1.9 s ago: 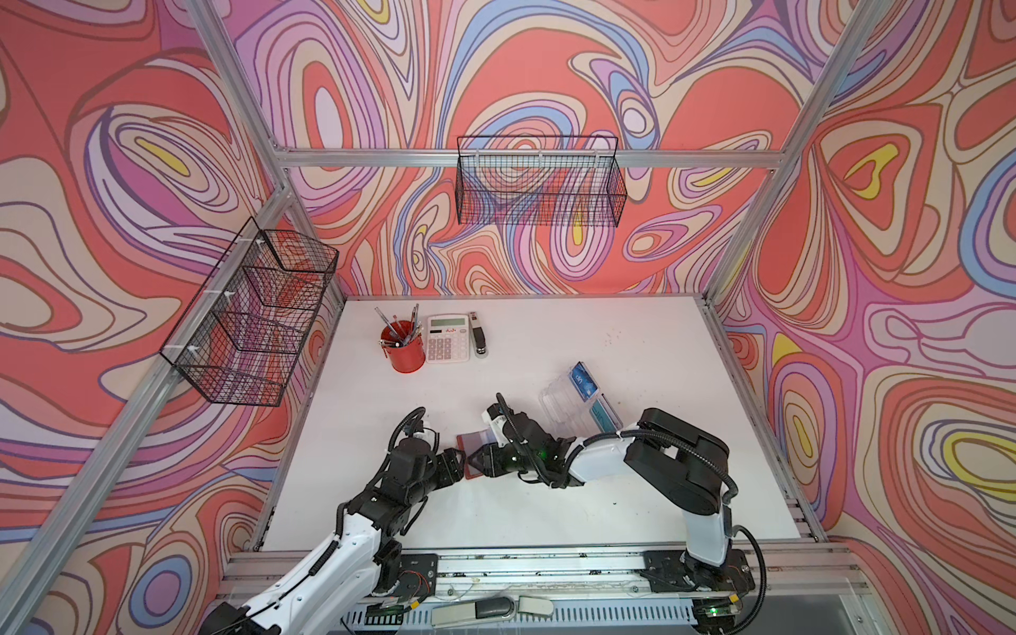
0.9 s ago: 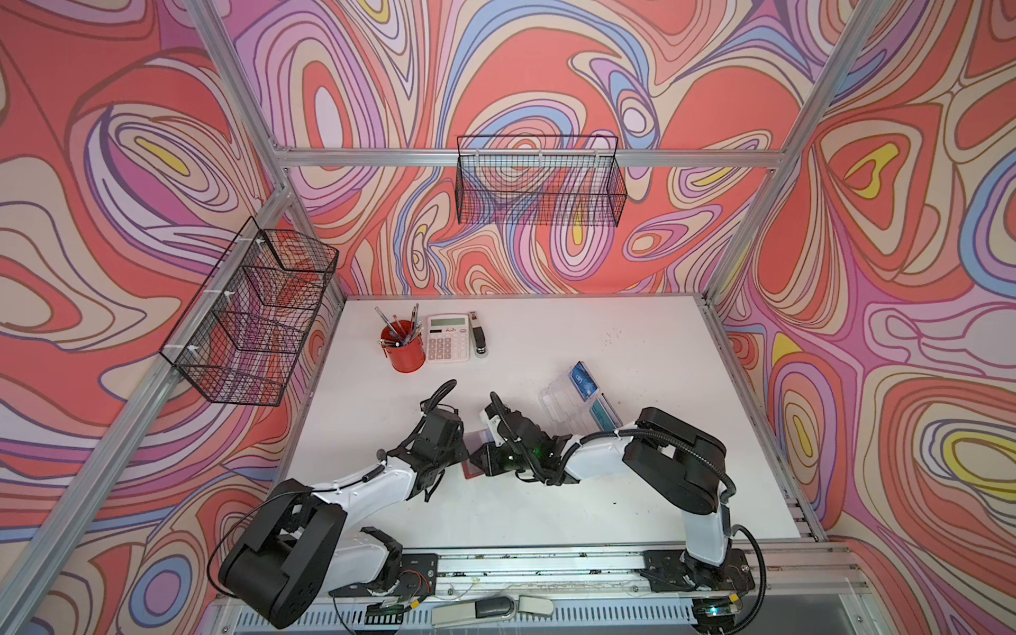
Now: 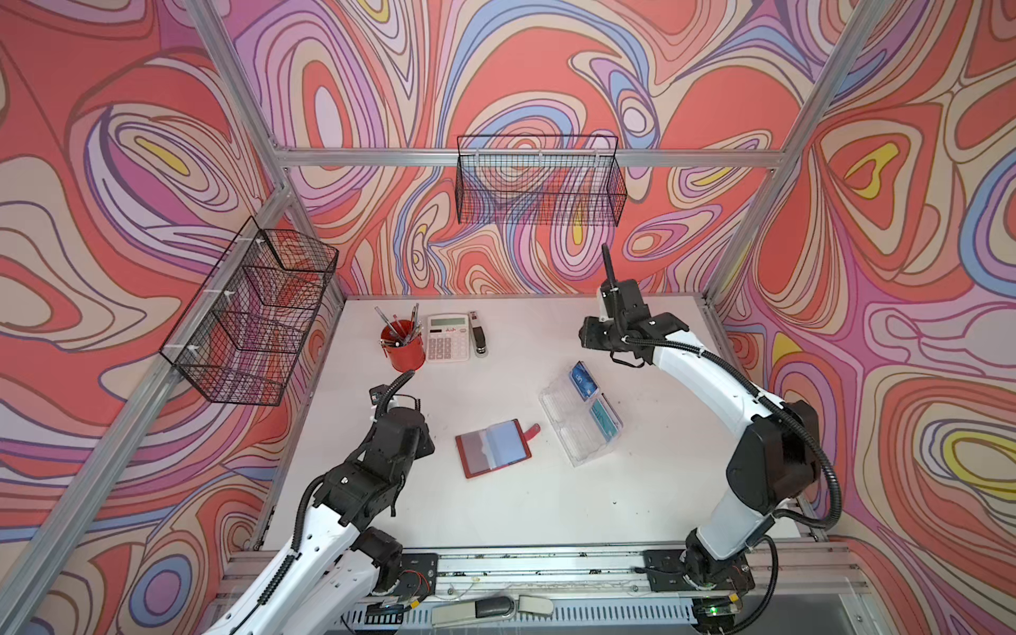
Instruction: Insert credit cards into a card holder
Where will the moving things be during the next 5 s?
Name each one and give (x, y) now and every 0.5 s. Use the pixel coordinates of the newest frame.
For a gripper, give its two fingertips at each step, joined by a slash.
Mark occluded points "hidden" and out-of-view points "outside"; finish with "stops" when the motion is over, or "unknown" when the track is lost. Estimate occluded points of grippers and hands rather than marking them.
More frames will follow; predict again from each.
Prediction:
clear plastic card stand: (581, 414) (581, 414) (581, 414) (581, 414) (572, 390) (578, 375) (583, 373) (585, 373) (581, 375) stops
blue credit card: (583, 379) (583, 379) (583, 379) (583, 379) (585, 362) (592, 348) (595, 346) (596, 346) (593, 346) stops
teal credit card: (603, 416) (603, 416) (603, 416) (603, 416) (594, 398) (598, 384) (601, 381) (601, 381) (596, 381) stops
robot's right gripper: (578, 334)/(594, 336) (585, 371)/(601, 372) (594, 394)/(613, 394) (600, 412)/(615, 413) (598, 405)/(599, 406) (594, 383)/(596, 384) (603, 386)/(610, 386) (605, 384)/(607, 384) (597, 385)/(599, 385) (585, 383)/(592, 384) (583, 382)/(590, 383)

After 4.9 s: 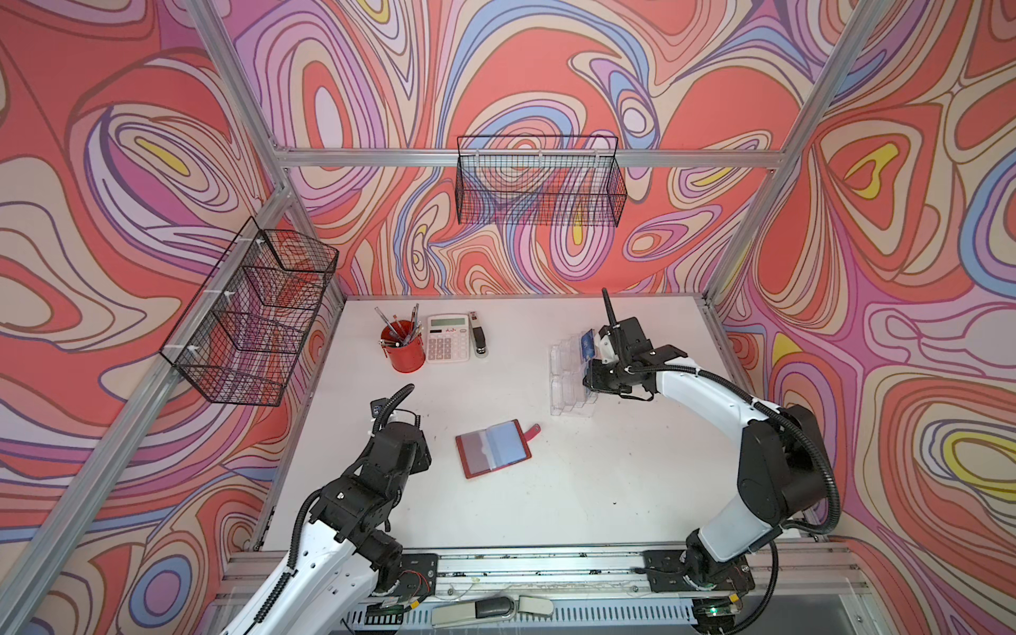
black credit card: hidden hidden hidden hidden hidden (590, 376) (591, 370) (589, 371) (583, 386) (552, 410) (524, 430)
robot's left gripper: (395, 441)/(421, 434) (395, 441)/(421, 434) (395, 441)/(421, 434) (395, 441)/(421, 434) (395, 441)/(421, 434) (395, 441)/(421, 434) (396, 443)/(423, 435) (407, 455)/(436, 442) (433, 465)/(457, 456) (440, 467)/(462, 459) (442, 467)/(462, 458)
robot's right gripper: (584, 382)/(590, 383) (583, 382)/(589, 383) (584, 378)/(588, 378) (589, 377)/(591, 377) (591, 377)/(592, 377) (592, 377)/(592, 377) (607, 364)/(607, 364) (566, 406)/(566, 406) (588, 400)/(588, 400) (572, 403)/(572, 403) (532, 438)/(532, 438)

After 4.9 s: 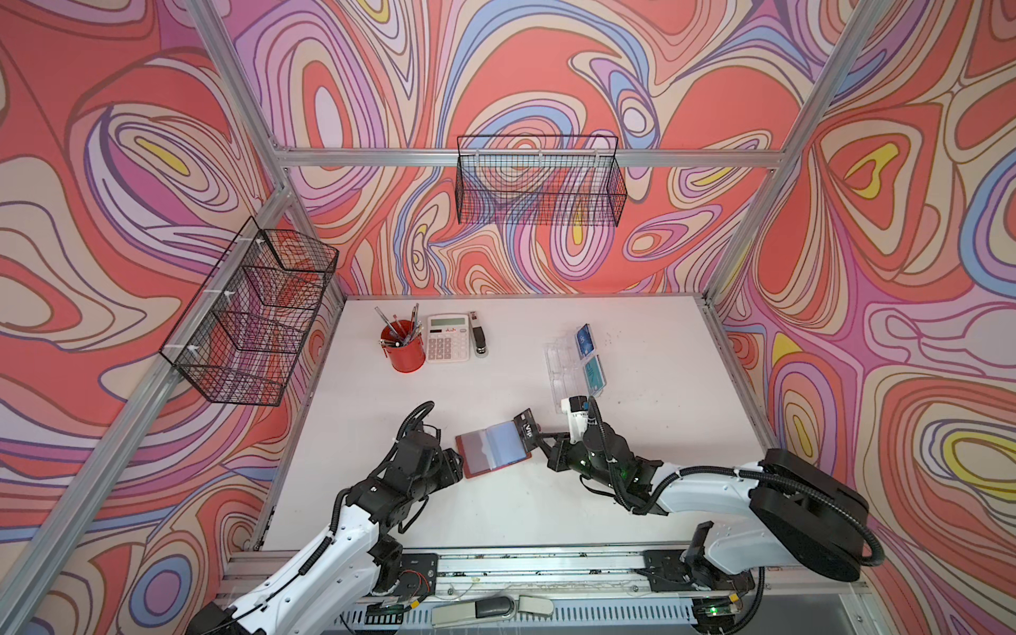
black credit card: (527, 429) (511, 437) (502, 440) (497, 442) (492, 442) stops
robot's right gripper: (536, 437)/(536, 437) (519, 447)/(519, 447) (511, 447)/(511, 447) (505, 450)/(505, 450) (500, 448)/(500, 448) (496, 448)/(496, 448) (503, 446)/(503, 446) (499, 448)/(499, 448) (501, 450)/(501, 450) (500, 454)/(500, 454) (496, 457)/(496, 457)

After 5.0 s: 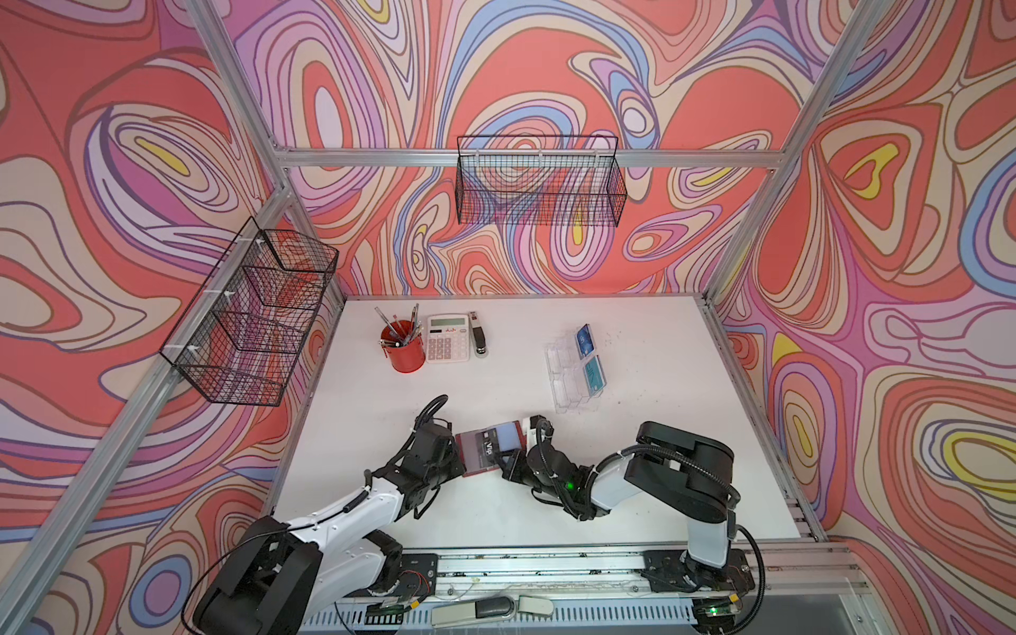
robot's right gripper: (496, 457)/(496, 457) (491, 455)/(496, 456) (491, 451)/(499, 450) (478, 455)/(485, 454) (488, 448)/(498, 446) (502, 450)/(514, 448) (493, 449)/(504, 447) (494, 449)/(505, 447) (506, 446)/(515, 445) stops

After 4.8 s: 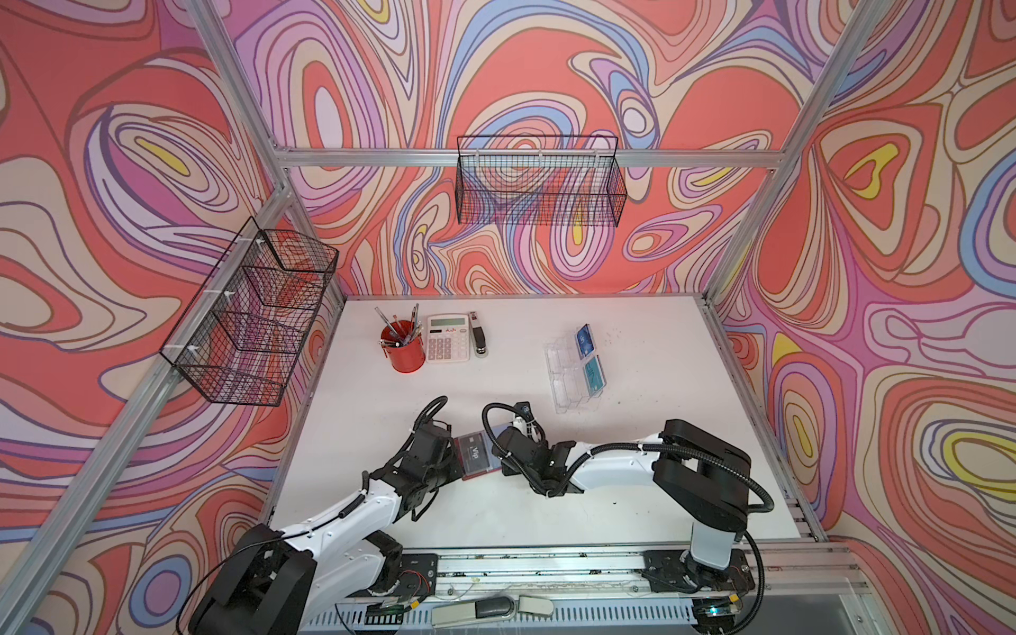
robot's right gripper: (508, 446)/(517, 445) (505, 448)/(512, 447) (493, 448)/(502, 447) (481, 450)/(492, 448) (495, 444)/(507, 443) (506, 439)/(518, 437) (503, 444)/(513, 442) (503, 444)/(512, 443) (504, 443)/(513, 442) (496, 445)/(504, 443) (489, 448)/(499, 446)

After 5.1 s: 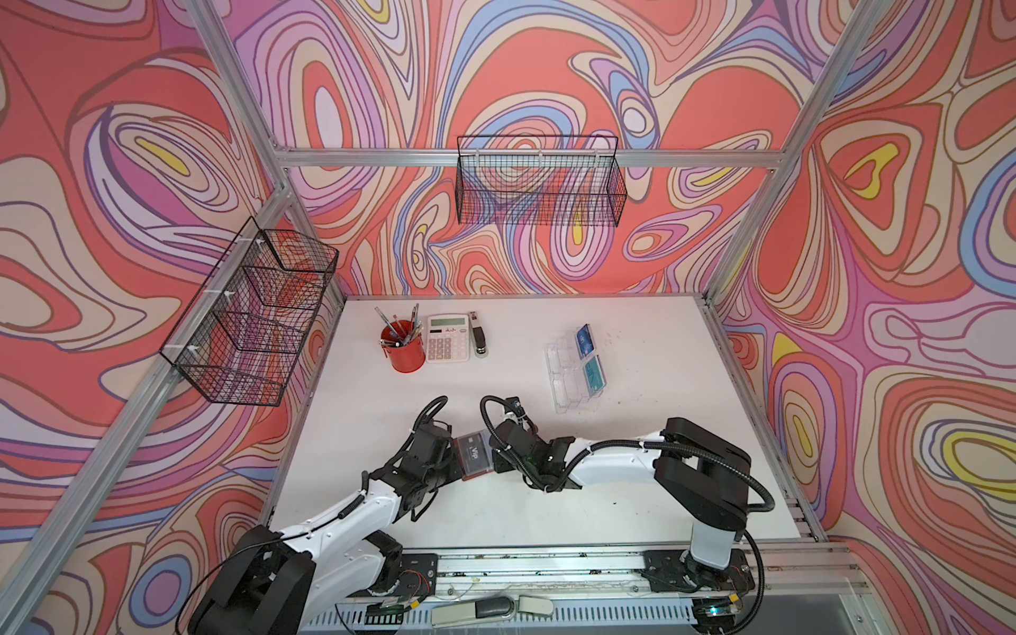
robot's left gripper: (458, 462)/(458, 462) (458, 462)/(458, 462) (458, 462)/(458, 462) (458, 462)/(458, 462) (458, 462)/(458, 462) (458, 462)/(458, 462) (453, 462)/(453, 462) (412, 443)/(433, 434) (383, 440)/(414, 430) stops
robot's right gripper: (495, 444)/(505, 442) (506, 441)/(516, 440) (506, 444)/(514, 443) (500, 446)/(509, 444) (489, 446)/(498, 445) (473, 449)/(481, 447) (466, 458)/(477, 456) (467, 443)/(481, 438) (579, 343)/(596, 347) (591, 337)/(605, 340) (592, 365)/(603, 367)

